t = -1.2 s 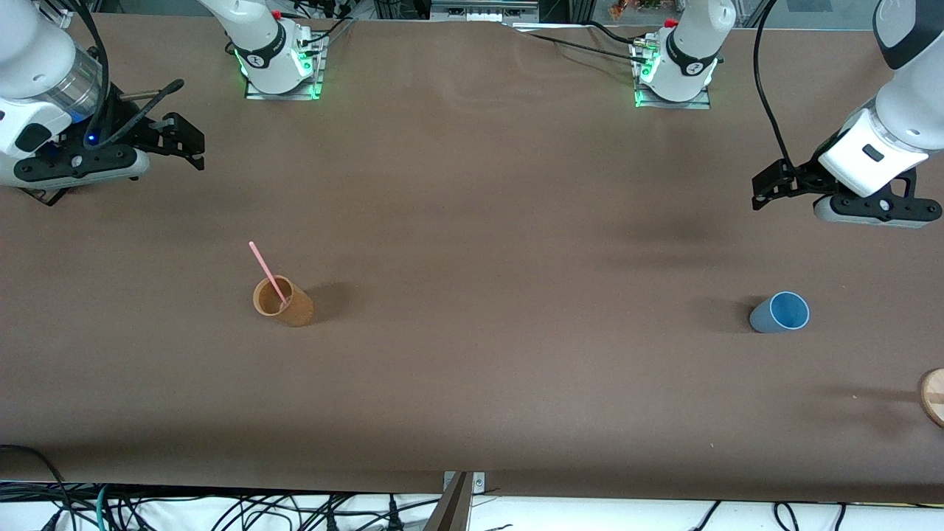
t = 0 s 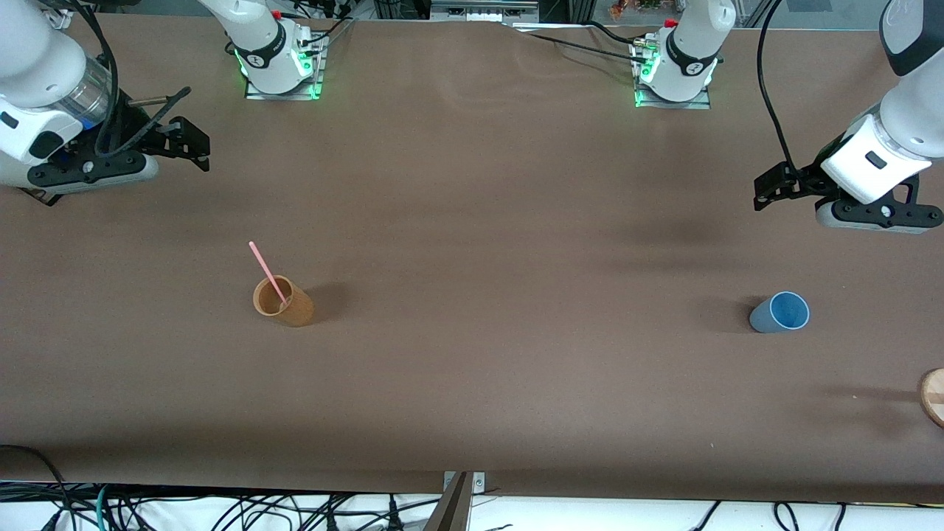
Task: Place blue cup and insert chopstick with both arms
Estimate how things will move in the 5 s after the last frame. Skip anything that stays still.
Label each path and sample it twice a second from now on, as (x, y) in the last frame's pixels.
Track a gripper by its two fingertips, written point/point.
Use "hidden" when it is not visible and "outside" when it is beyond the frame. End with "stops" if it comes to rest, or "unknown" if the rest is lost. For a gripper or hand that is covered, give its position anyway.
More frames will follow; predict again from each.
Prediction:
blue cup: (779, 313) (779, 313) (779, 313) (779, 313) (779, 313) (779, 313) (779, 313) (773, 312) (754, 308) (734, 304) (686, 293)
pink chopstick: (270, 277) (270, 277) (270, 277) (270, 277) (270, 277) (270, 277) (270, 277) (269, 277) (264, 274) (259, 271) (268, 255)
robot's left gripper: (758, 204)/(814, 209) (758, 204)/(814, 209) (758, 204)/(814, 209) (758, 204)/(814, 209) (758, 204)/(814, 208) (781, 233)/(834, 239) (806, 292)/(854, 307) (782, 311)/(825, 325) (779, 313)/(804, 321) (782, 322)/(784, 323) (661, 290)/(663, 290)
robot's right gripper: (147, 177)/(206, 168) (151, 176)/(209, 167) (153, 175)/(210, 165) (154, 174)/(211, 165) (179, 200)/(231, 191) (230, 253)/(273, 240) (241, 259)/(281, 246) (251, 258)/(278, 249) (264, 255)/(267, 254) (255, 251)/(258, 251) (208, 191)/(211, 190)

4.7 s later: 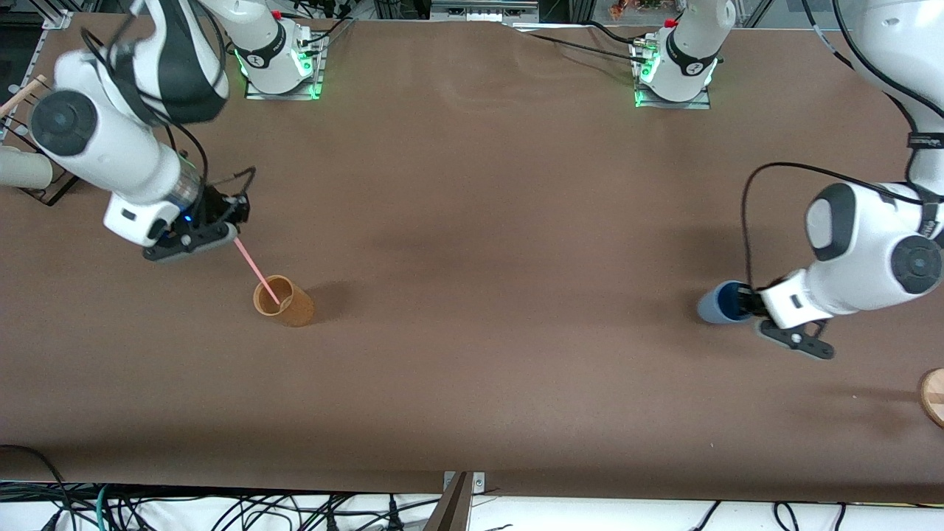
blue cup: (724, 302) (650, 284) (575, 266) (518, 252) stops
pink chopstick: (257, 270) (278, 240) (299, 210) (333, 188) (407, 191) (482, 194) (517, 201) (514, 211) (516, 226) stops
robot's left gripper: (742, 310)/(744, 311) (570, 255)/(572, 255) (527, 259)/(535, 260) (525, 255)/(564, 262) (617, 232)/(671, 232) (740, 223)/(801, 227) (748, 196)/(806, 200) (763, 185)/(824, 188) (774, 183)/(834, 189) (770, 183)/(830, 189) (766, 182)/(826, 188)
robot's right gripper: (234, 229)/(237, 228) (197, 164)/(200, 163) (244, 142)/(247, 141) (311, 139)/(314, 138) (398, 126)/(401, 126) (492, 139)/(495, 138) (518, 154)/(521, 154) (515, 171)/(518, 171) (500, 184)/(528, 186) (354, 206)/(406, 210) (186, 195)/(241, 184)

